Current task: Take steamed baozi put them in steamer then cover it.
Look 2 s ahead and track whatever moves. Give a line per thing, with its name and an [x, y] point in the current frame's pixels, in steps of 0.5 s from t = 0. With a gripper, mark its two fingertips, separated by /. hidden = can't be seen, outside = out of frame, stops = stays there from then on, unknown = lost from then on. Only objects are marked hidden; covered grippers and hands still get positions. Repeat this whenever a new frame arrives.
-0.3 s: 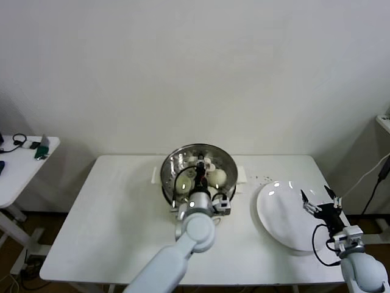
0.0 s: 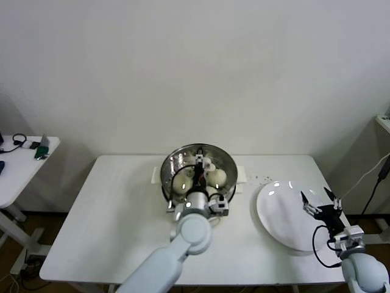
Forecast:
robot's left gripper: [201, 149]/[201, 158] [187, 148]/[191, 167] [143, 146]/[158, 163] [97, 162]/[127, 170] [84, 175]/[114, 177]
robot's right gripper: [329, 190]/[305, 193] [329, 190]/[305, 193] [324, 186]/[301, 190] [317, 183]/[294, 188] [317, 185]/[294, 190]

